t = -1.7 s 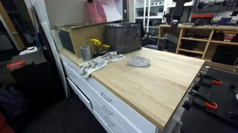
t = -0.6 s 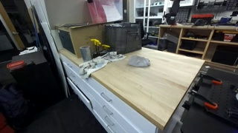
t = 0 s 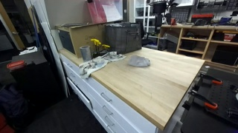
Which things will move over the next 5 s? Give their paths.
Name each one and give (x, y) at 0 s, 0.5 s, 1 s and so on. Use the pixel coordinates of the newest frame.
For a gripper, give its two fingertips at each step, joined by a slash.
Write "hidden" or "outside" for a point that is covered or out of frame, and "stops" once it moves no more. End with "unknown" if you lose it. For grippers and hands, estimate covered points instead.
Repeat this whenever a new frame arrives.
grey cloth: (139, 62) (139, 62) (139, 62) (139, 62) (139, 62) (139, 62) (139, 61) (138, 60) (137, 60) (136, 63) (135, 66)
gripper: (156, 32)/(158, 33) (145, 41)/(146, 43) (141, 43)/(143, 45) (140, 47)/(141, 49) (138, 51)/(139, 53) (140, 57)/(141, 59) (142, 60)/(142, 61) (141, 57)/(141, 57) (138, 50)/(138, 50) (134, 44)/(136, 45) (131, 38)/(137, 39)

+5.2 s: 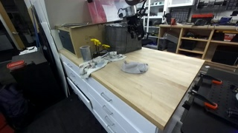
gripper: (133, 39)/(139, 40) (137, 52)/(141, 53) (139, 60)/(143, 61) (142, 64)/(147, 65) (144, 67)/(147, 68) (144, 67)/(145, 67) (143, 65)/(144, 65) (141, 63)/(145, 65) (141, 68)/(143, 68) (144, 66)/(144, 66) (136, 58)/(136, 58)

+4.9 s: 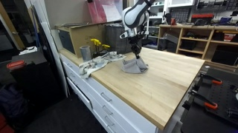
grey cloth: (135, 66) (131, 67) (134, 64) (134, 62) (132, 66) (130, 71) stops
gripper: (138, 59)/(138, 59) (130, 53)/(130, 54) (133, 47)/(133, 47) (133, 40)/(134, 40) (121, 40)/(123, 40) (116, 37)/(124, 39) (130, 43)/(137, 46) (134, 57)/(141, 59) (137, 67)/(144, 69) (133, 69)/(139, 72) (133, 72)/(138, 74)

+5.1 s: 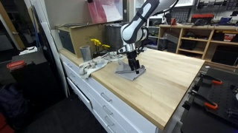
grey cloth: (130, 71) (130, 71) (130, 71) (130, 71) (133, 70) (143, 66) (153, 63) (155, 64) stops
gripper: (133, 72)/(138, 74) (133, 70)/(135, 71) (134, 73)/(135, 74) (135, 75)/(138, 78) (138, 79)/(138, 79) (147, 71)/(147, 71) (158, 48)/(160, 48) (154, 33)/(161, 34) (145, 38)/(152, 40) (141, 53)/(147, 55) (141, 64)/(147, 66)

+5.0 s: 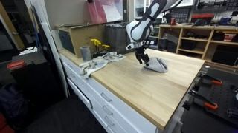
grey cloth: (156, 65) (156, 65) (153, 63) (143, 65) (138, 69) (138, 69) (138, 69) (138, 69) (138, 69) (138, 69) (139, 68)
gripper: (141, 64)/(147, 66) (145, 70)/(148, 71) (139, 62)/(139, 63) (129, 54)/(130, 54) (126, 42)/(131, 44) (140, 40)/(146, 42) (146, 50)/(150, 51) (147, 55)/(150, 57) (146, 57)/(148, 59) (149, 61)/(150, 62) (150, 60)/(150, 60)

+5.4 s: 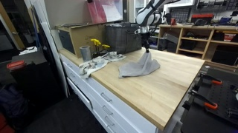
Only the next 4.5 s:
gripper: (147, 52)/(148, 53) (146, 48)/(146, 48) (150, 49)/(150, 49) (149, 50)/(150, 50) (142, 46)/(149, 46) (138, 39)/(148, 40) (134, 44)/(141, 46) (134, 52)/(137, 54) (135, 56)/(138, 58) (132, 57)/(135, 60)

